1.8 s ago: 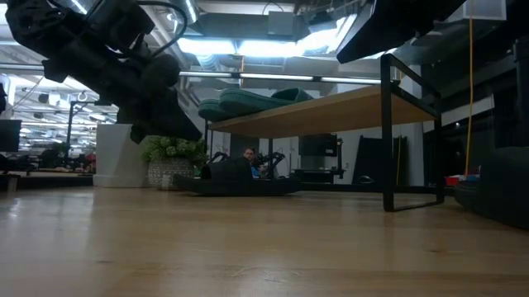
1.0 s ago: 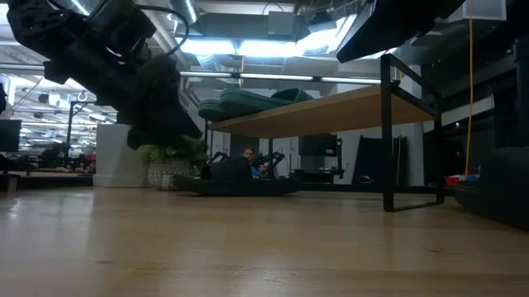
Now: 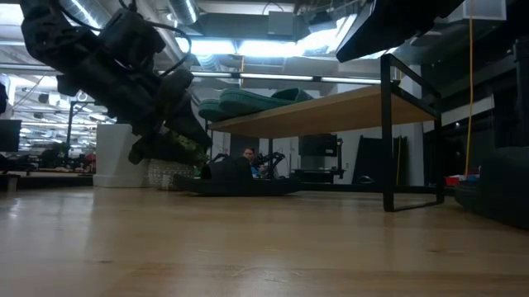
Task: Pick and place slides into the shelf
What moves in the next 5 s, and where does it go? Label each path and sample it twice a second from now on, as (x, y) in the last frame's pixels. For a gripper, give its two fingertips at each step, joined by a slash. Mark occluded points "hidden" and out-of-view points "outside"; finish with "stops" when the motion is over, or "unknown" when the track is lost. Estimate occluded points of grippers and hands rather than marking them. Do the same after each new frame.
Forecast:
black slide sandal: (236, 180) (236, 180) (236, 180) (239, 180) (241, 179) (245, 176) (244, 171) (236, 152) (230, 78) (223, 24) (228, 31)
robot's left gripper: (199, 162)/(211, 147) (201, 164)/(214, 149) (207, 174)/(220, 160) (215, 167)/(227, 150) (215, 165)/(225, 153) (221, 158)/(221, 158) (223, 150)/(223, 150) (202, 126)/(202, 126) (182, 50)/(182, 50) outside (183, 9)/(183, 9)
robot's right gripper: (339, 69)/(339, 69) (339, 69)/(339, 69) (339, 68)/(339, 68) (339, 68)/(339, 69) (339, 68)/(339, 69) (340, 67)/(340, 67) (348, 58)/(348, 59) (348, 56)/(348, 57) (346, 54)/(346, 55) (321, 2)/(321, 4) outside

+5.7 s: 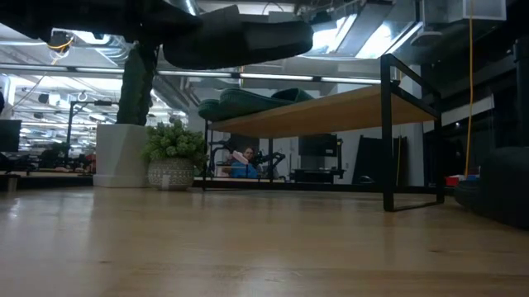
black slide sandal: (236, 40) (236, 31) (236, 30) (236, 30) (236, 28) (237, 26) (237, 25) (237, 23) (238, 21) (239, 19) (256, 29)
robot's left gripper: (201, 23)/(201, 23) (201, 13)/(201, 13) (202, 13)/(202, 13) (202, 13)/(202, 13) (202, 12)/(202, 12) (202, 7)/(202, 7) (202, 3)/(202, 3) (201, 2)/(201, 2) outside outside (202, 3)/outside
robot's right gripper: outside outside/(273, 10) (240, 7)/(247, 16) (228, 14)/(235, 21) (243, 20)/(251, 24) (240, 20)/(247, 26) (236, 17)/(241, 22) (239, 24)/(240, 25) (242, 20)/(242, 20) (248, 14)/(248, 14) (256, 16)/(256, 16)

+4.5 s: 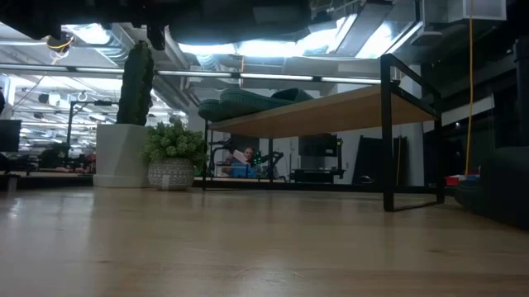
black slide sandal: (239, 19) (256, 29) (290, 17) (312, 16) (317, 27) (323, 47) (324, 60) (317, 78) (311, 85) stops
robot's left gripper: outside (202, 3)/outside outside stops
robot's right gripper: (248, 14)/(248, 14) (256, 16)/(256, 16) outside outside (339, 8)/(339, 8) (351, 27)/(351, 28) (351, 33)/(350, 34) (341, 64)/(341, 64) (335, 75)/(335, 75) (333, 77)/(333, 77) (331, 76)/(331, 76)

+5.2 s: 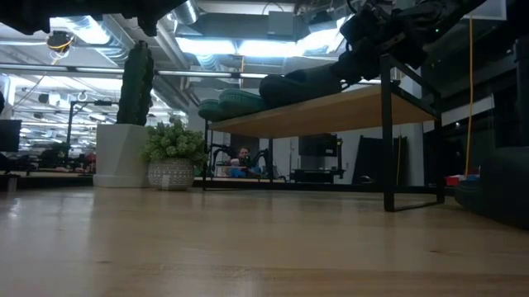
robot's right gripper: (330, 76)/(330, 76) (329, 71)/(328, 71) (320, 81)/(320, 81) (322, 83)/(322, 83) (323, 84)/(323, 84) (324, 83)/(319, 89) (325, 83)/(316, 95) (326, 82)/(318, 96) (329, 73)/(321, 89) (328, 74)/(320, 88) (335, 54)/(326, 68)

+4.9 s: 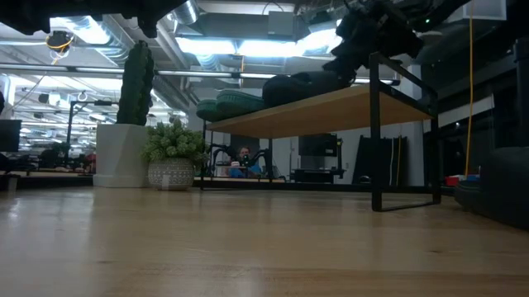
robot's left gripper: outside outside outside outside outside outside outside outside (193, 2)/outside (193, 5)/outside (194, 9)/outside
robot's right gripper: (332, 59)/(324, 74) (330, 61)/(330, 61) (332, 62)/(332, 63) (322, 91)/(322, 91) (311, 92)/(311, 92) (308, 91)/(308, 91) (306, 65)/(306, 65) (346, 27)/(346, 27) (407, 43)/(407, 43) (468, 58)/(468, 58) (511, 67)/(511, 68)

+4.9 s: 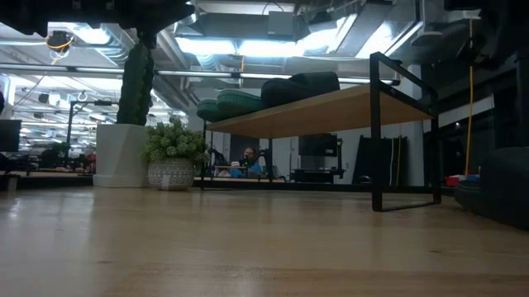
black slide sandal: (503, 190) (503, 190) (503, 190) (503, 190) (503, 190) (503, 190) (498, 189) (499, 188) (497, 173) (492, 139) (484, 61)
robot's left gripper: (194, 7)/outside (193, 17)/(190, 7) (193, 19)/(190, 8) (193, 19)/(190, 8) (193, 19)/(190, 8) (193, 20)/(190, 9) (193, 20)/(190, 9) (193, 26)/(189, 16) stops
robot's right gripper: (502, 66)/(502, 67) outside outside outside/(524, 144) outside outside outside outside outside outside outside

